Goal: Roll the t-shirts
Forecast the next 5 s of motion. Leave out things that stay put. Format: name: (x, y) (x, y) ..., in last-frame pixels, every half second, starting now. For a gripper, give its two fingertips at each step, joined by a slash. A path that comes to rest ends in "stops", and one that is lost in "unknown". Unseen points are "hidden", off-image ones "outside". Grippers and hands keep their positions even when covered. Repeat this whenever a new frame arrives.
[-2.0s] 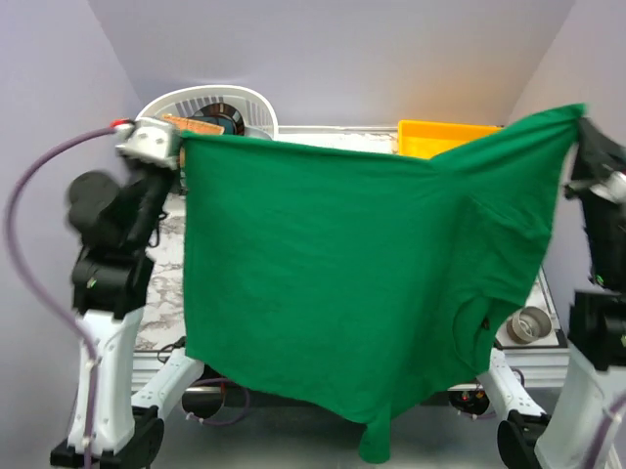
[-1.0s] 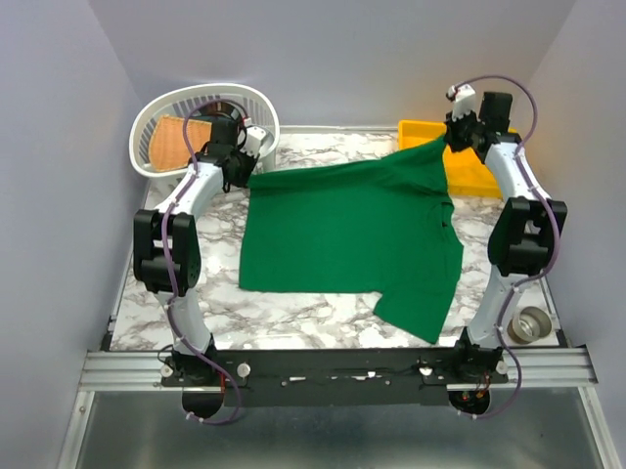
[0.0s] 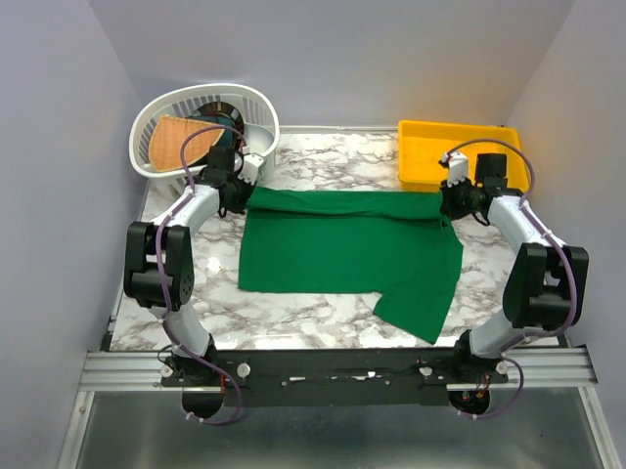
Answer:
robot's left gripper: (243, 206)/(243, 206) (242, 227)/(242, 227) (237, 208)/(245, 213) (249, 211)/(249, 211) (248, 214)/(248, 214) (247, 217)/(247, 217) (246, 217)/(246, 217) (244, 215)/(244, 215) (242, 218)/(242, 218) (252, 210)/(252, 210) (250, 219)/(250, 219)
robot's right gripper: (442, 211)/(442, 211) (441, 238)/(441, 238) (436, 220)/(446, 217) (417, 205)/(427, 200) (392, 212)/(400, 207) (394, 215)/(400, 210) (393, 216)/(395, 214) (391, 222)/(391, 222) (368, 253)/(373, 247) (408, 217)/(409, 215) (423, 221)/(423, 221)

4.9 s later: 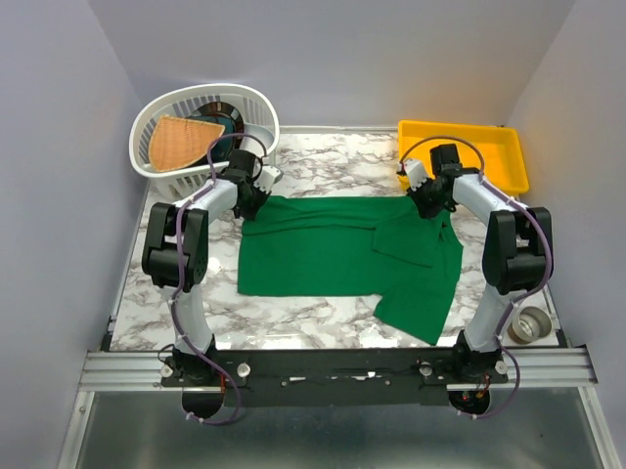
green t-shirt: (360, 254) (358, 261) (352, 276) (352, 276) (352, 276) (354, 273) (356, 271) (357, 271) (357, 270) (357, 263) (357, 259)
robot's left gripper: (252, 217)/(252, 217) (245, 228)/(245, 228) (238, 228)/(238, 228) (243, 207)/(243, 207) (240, 215)/(240, 215) (237, 214)/(237, 214) (234, 216)/(234, 216) (241, 205)/(241, 205) (248, 223)/(248, 223) (244, 213)/(244, 213) (250, 186)/(260, 195)
robot's right gripper: (421, 216)/(421, 216) (426, 238)/(426, 238) (431, 236)/(431, 236) (429, 204)/(429, 204) (436, 221)/(436, 221) (441, 219)/(441, 219) (451, 218)/(451, 218) (448, 204)/(449, 204) (437, 218)/(437, 218) (431, 200)/(431, 200) (434, 193)/(446, 173)

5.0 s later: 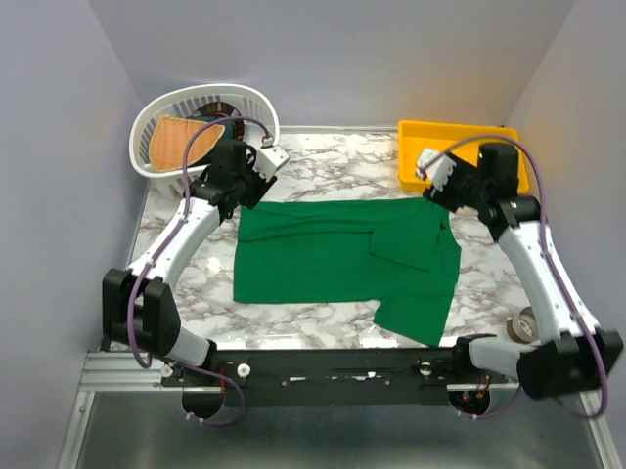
green t-shirt: (357, 259) (357, 259) (357, 259) (357, 259) (356, 258) (347, 249) (340, 247) stops
robot's left gripper: (250, 186)/(260, 195) (232, 229)/(244, 239) (211, 241)/(223, 249) (226, 210)/(234, 216) (254, 229)/(254, 229) (244, 214)/(244, 214) (234, 215)/(238, 219) (241, 217)/(249, 224) (223, 233)/(231, 240) (218, 239)/(226, 246) (218, 238)/(227, 245)
robot's right gripper: (434, 193)/(446, 173) (441, 296)/(433, 278) (447, 328)/(439, 315) (429, 271)/(422, 261) (415, 226)/(414, 220) (414, 207)/(413, 203) (409, 207)/(407, 193) (426, 288)/(418, 273) (432, 330)/(423, 317) (420, 327)/(411, 317) (419, 330)/(414, 325)

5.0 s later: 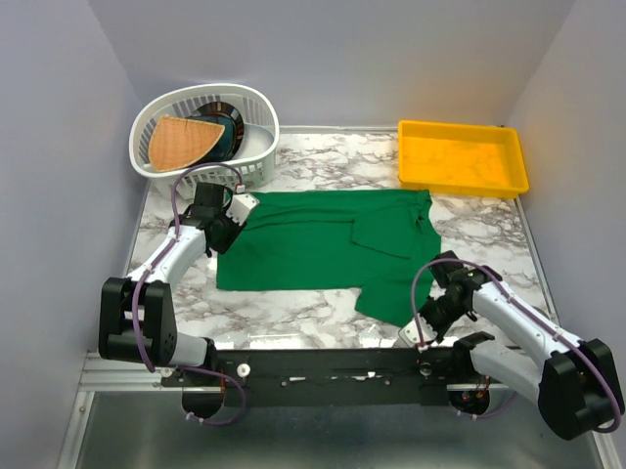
green t-shirt: (338, 247) (336, 245) (336, 244) (336, 244) (335, 245) (330, 247) (331, 242) (330, 232) stops
robot's left gripper: (218, 238)/(227, 245) (222, 255)/(233, 263) (215, 281)/(225, 288) (219, 286)/(226, 291) (217, 290)/(217, 290) (210, 288)/(210, 288) (219, 254)/(219, 254) (220, 228)/(220, 228) (218, 224)/(218, 224) (207, 221)/(216, 227) (219, 249)/(219, 249)
robot's right gripper: (418, 330)/(415, 326) (414, 302)/(414, 302) (418, 300)/(418, 300) (418, 299)/(418, 299) (425, 291)/(425, 291) (435, 275)/(435, 275) (420, 245)/(420, 245) (422, 201)/(422, 201) (417, 199)/(417, 199) (412, 184)/(422, 172) (403, 227)/(404, 225)

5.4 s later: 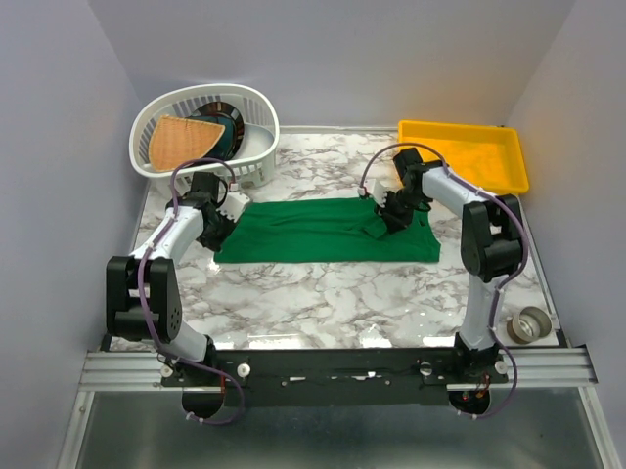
green t-shirt: (330, 231) (330, 231) (330, 231) (332, 241) (334, 251) (316, 251) (302, 250) (302, 251) (311, 249) (324, 243) (325, 241)
robot's left gripper: (218, 249)/(218, 249) (217, 252)/(217, 252) (225, 251)/(232, 260) (242, 263)/(242, 263) (246, 303)/(246, 303) (245, 294)/(245, 307) (258, 291)/(258, 291) (261, 295)/(261, 295) (289, 295)/(289, 295) (332, 286)/(332, 286) (318, 298)/(318, 298)
robot's right gripper: (389, 231)/(390, 229) (363, 176)/(364, 174) (387, 244)/(390, 237) (393, 242)/(397, 234) (383, 217)/(386, 210) (347, 199)/(348, 193) (354, 167)/(356, 161) (361, 198)/(361, 198) (353, 171)/(353, 171) (349, 150)/(349, 150) (364, 175)/(364, 175)

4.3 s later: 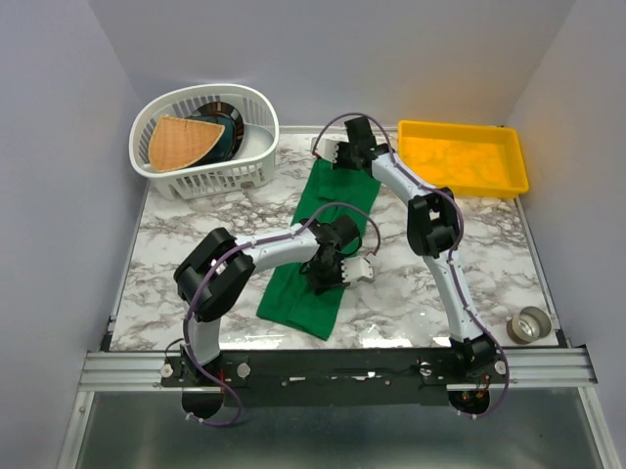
green t-shirt: (324, 244) (324, 242) (326, 240) (337, 236) (339, 235) (339, 235) (339, 235) (339, 235) (340, 234) (341, 230) (342, 227)
robot's left gripper: (320, 294)/(320, 294) (328, 284)/(328, 284) (328, 296)/(328, 296) (347, 291)/(347, 292) (299, 235)/(317, 250) (277, 304)/(298, 302) (296, 318)/(311, 313) (297, 321)/(309, 316) (297, 318)/(297, 318) (303, 308)/(303, 308) (305, 291)/(305, 291)
robot's right gripper: (343, 160)/(343, 160) (361, 136)/(361, 136) (366, 187)/(366, 187) (362, 174)/(362, 174) (381, 161)/(400, 145) (379, 321)/(394, 326) (374, 322)/(386, 331) (369, 314)/(378, 321) (372, 318)/(372, 318) (375, 318)/(375, 318) (377, 302)/(377, 302)

